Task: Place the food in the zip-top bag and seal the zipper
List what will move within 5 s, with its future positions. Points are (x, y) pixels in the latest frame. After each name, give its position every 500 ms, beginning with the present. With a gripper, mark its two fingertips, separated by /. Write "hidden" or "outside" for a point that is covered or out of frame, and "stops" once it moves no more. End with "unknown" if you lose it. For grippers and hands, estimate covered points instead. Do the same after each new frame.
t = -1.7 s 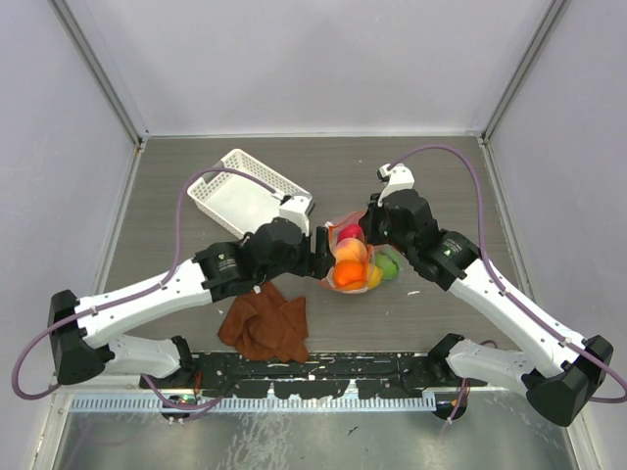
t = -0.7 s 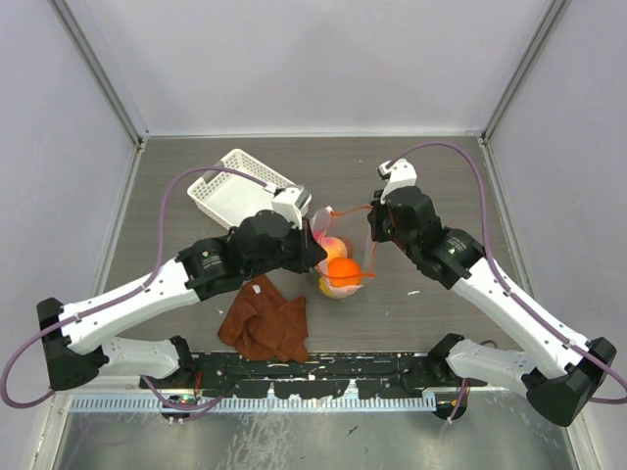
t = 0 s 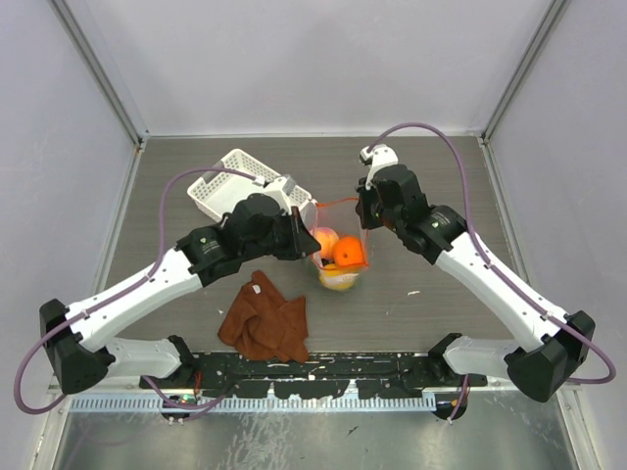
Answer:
clear zip-top bag of fruit: (339, 244) (338, 246) (336, 248) (336, 250) (336, 250) (335, 251) (337, 253) (339, 255) (354, 267) stops
robot's left gripper: (319, 246)/(319, 246) (319, 244)/(320, 244) (319, 242)/(320, 242) (318, 243)/(319, 243) (318, 242)/(319, 242) (299, 229)/(310, 228) (276, 221)/(299, 226) (289, 217)/(307, 232) (297, 221)/(310, 247) (311, 236)/(314, 258) (318, 230)/(319, 246)
robot's right gripper: (359, 209)/(360, 208) (350, 222)/(372, 213) (343, 266)/(370, 244) (333, 283)/(357, 253) (343, 268)/(359, 249) (356, 256)/(357, 255) (363, 257)/(364, 256) (366, 258)/(367, 257) (388, 253)/(389, 252) (389, 259)/(390, 258) (389, 261)/(389, 259)

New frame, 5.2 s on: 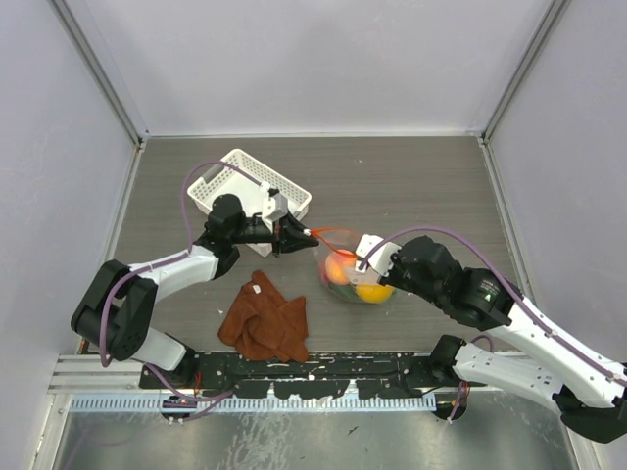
clear zip-top bag of fruit: (354, 267) (353, 271) (356, 274) (355, 274) (352, 276) stops
robot's left gripper: (318, 238)/(319, 242) (314, 245)/(314, 247) (316, 241)/(316, 256) (321, 252)/(321, 254) (317, 256)/(317, 256) stops
robot's right gripper: (391, 260)/(392, 259) (398, 259)/(398, 258) (396, 260)/(397, 259) (396, 261)/(397, 260) (378, 270)/(389, 250) (321, 264)/(329, 242) (304, 252)/(310, 236) (301, 244)/(305, 234) (301, 243)/(302, 239) (309, 244)/(311, 240) (318, 247)/(320, 243)

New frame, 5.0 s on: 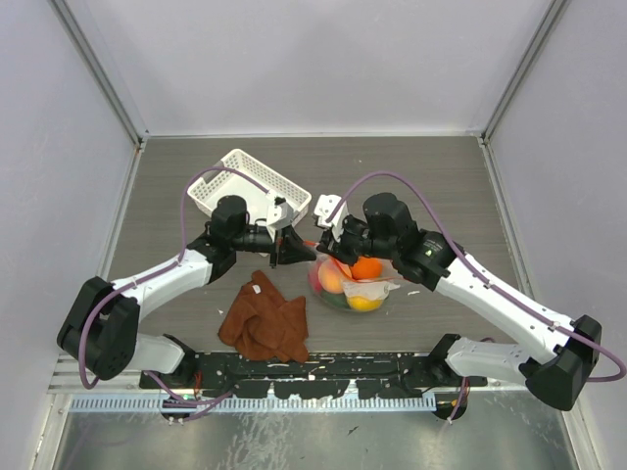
clear zip-top bag of fruit: (352, 280) (353, 280) (354, 280) (352, 276) (347, 270) (339, 262) (333, 253) (332, 247) (337, 237) (342, 225) (341, 232)
robot's left gripper: (316, 255)/(316, 256) (318, 251)/(318, 259) (320, 255)/(320, 256) (319, 249)/(319, 249) (314, 237)/(315, 237) (306, 226)/(306, 226) (299, 215)/(299, 216) (300, 206)/(300, 206) (314, 183)/(314, 183) (310, 212)/(314, 216) (275, 196)/(299, 208)
robot's right gripper: (318, 247)/(320, 243) (314, 248)/(315, 244) (317, 247)/(319, 243) (337, 246)/(339, 243) (355, 246)/(357, 242) (368, 249)/(371, 246) (378, 251)/(381, 248) (385, 248)/(388, 245) (411, 221)/(412, 220) (396, 234)/(406, 228) (390, 238)/(426, 224)

